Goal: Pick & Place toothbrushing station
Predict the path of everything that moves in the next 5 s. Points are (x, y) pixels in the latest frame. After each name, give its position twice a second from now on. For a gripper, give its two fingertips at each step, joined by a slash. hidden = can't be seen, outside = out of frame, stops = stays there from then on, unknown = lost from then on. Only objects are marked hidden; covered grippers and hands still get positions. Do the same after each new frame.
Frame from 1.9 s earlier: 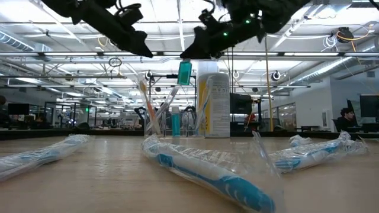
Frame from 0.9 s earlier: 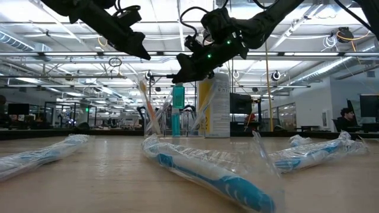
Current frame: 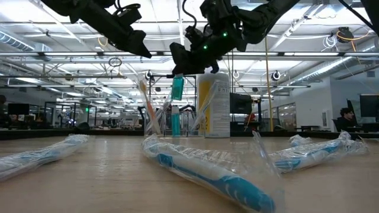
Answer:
small teal mouthwash bottle: (178, 86) (177, 110) (178, 121) stops
wrapped blue toothbrush: (301, 142) (301, 142) (301, 142) (301, 142) (301, 142) (301, 142) (301, 142) (299, 142) (291, 142) (271, 126) (238, 92)
robot's left gripper: (144, 54)/(150, 57) (144, 54)/(150, 56) (144, 54)/(150, 56) (144, 54)/(150, 56) (144, 54)/(150, 56) (146, 55)/(152, 56) (151, 43)/(157, 44) (153, 28)/(160, 29) (153, 27)/(160, 27) (152, 35)/(159, 36) (152, 49)/(158, 49)
robot's right gripper: (174, 72)/(178, 73) (173, 94)/(178, 95) (177, 98)/(184, 98) (173, 88)/(180, 88) (162, 75)/(168, 76) (215, 90)/(220, 92) (286, 120)/(296, 118) (282, 143)/(295, 143) (266, 143)/(274, 143) (243, 134)/(244, 134) (192, 48)/(192, 48)

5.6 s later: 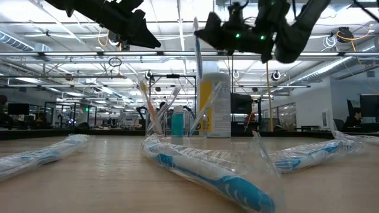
wrapped blue toothbrush: (198, 51) (189, 95) (192, 110) stops
robot's left gripper: (155, 46)/(160, 45) (155, 46)/(159, 46) (155, 46)/(159, 46) (155, 46)/(159, 46) (155, 46)/(159, 46) (155, 46)/(159, 46) (155, 46)/(160, 46) (155, 46)/(160, 46) (155, 45)/(160, 44) (136, 72)/(135, 63) (50, 81)/(49, 59)
robot's right gripper: (195, 33)/(195, 33) (180, 67)/(181, 67) (181, 87)/(183, 87) (188, 90)/(192, 89) (184, 80)/(194, 79) (187, 80)/(195, 77) (227, 78)/(234, 77) (274, 104)/(282, 103) (308, 127)/(318, 125) (287, 122)/(297, 122) (255, 100)/(263, 103)

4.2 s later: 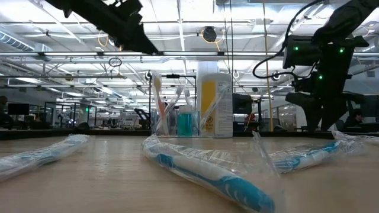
wrapped green toothbrush: hidden hidden hidden hidden hidden (29, 103) (102, 53) (155, 36) (162, 33) (163, 52) (164, 71)
robot's left gripper: (153, 51)/(157, 50) (113, 72)/(108, 55) outside outside outside (30, 102)/(32, 101) (127, 36)/(127, 34) (161, 17)/(162, 16) (165, 18)/(166, 18) (168, 53)/(169, 53) (167, 65)/(168, 64)
robot's right gripper: (312, 130)/(323, 129) (262, 107)/(271, 110) (254, 100)/(262, 103) (258, 106)/(266, 108) (255, 100)/(261, 105) (255, 100)/(260, 105) (252, 90)/(255, 96) (253, 89)/(255, 94) stops

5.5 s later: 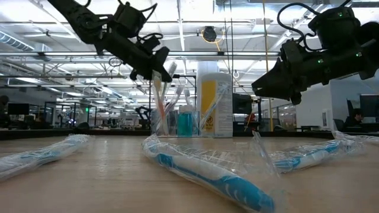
wrapped green toothbrush: (165, 90) (166, 97) (166, 104) (164, 104) (162, 103) stops
robot's left gripper: (170, 79)/(171, 79) (168, 95)/(169, 95) (167, 99)/(168, 99) (165, 100)/(167, 100) (163, 90)/(169, 90) (157, 53)/(162, 48) (158, 47)/(162, 43) (157, 46)/(161, 44) (156, 48)/(159, 48) (154, 51)/(159, 50) (154, 53)/(158, 51)
robot's right gripper: (252, 86)/(254, 93) (252, 86)/(254, 93) (251, 85)/(254, 92) (251, 85)/(254, 92) (251, 85)/(254, 91) (252, 85)/(255, 94) (232, 54)/(234, 65) (201, 50)/(204, 66) outside outside outside

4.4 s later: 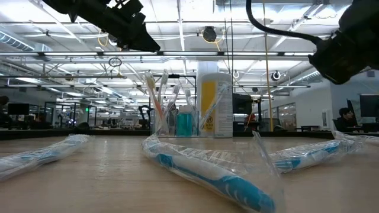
small teal mouthwash bottle: hidden hidden hidden hidden (334, 113) (221, 72) (198, 60) (195, 59) (191, 64) (186, 69) (182, 78)
robot's right gripper: outside outside outside outside (306, 98)/(309, 109) (207, 56)/(209, 59) (189, 46)/(192, 47) (188, 45)/(191, 46) (188, 43)/(190, 43) (186, 45)/(189, 46) (175, 71)/(179, 71)

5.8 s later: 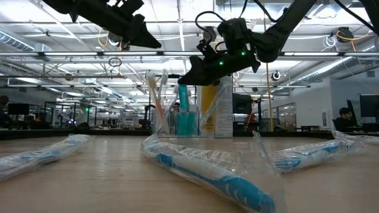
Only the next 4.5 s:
small teal mouthwash bottle: (184, 96) (183, 108) (184, 117) (185, 121) stops
robot's left gripper: (156, 47)/(160, 47) (156, 40)/(162, 38) (153, 45)/(159, 44) (153, 46)/(159, 45) (153, 47)/(158, 45) (154, 40)/(160, 39) (155, 35)/(161, 33) stops
robot's right gripper: (179, 82)/(181, 82) (178, 90)/(180, 90) (178, 102)/(181, 103) (176, 98)/(181, 100) (174, 78)/(179, 80) (206, 76)/(209, 83) (303, 120)/(310, 120) (331, 119)/(340, 112) (357, 137)/(367, 128) (360, 146)/(367, 140)

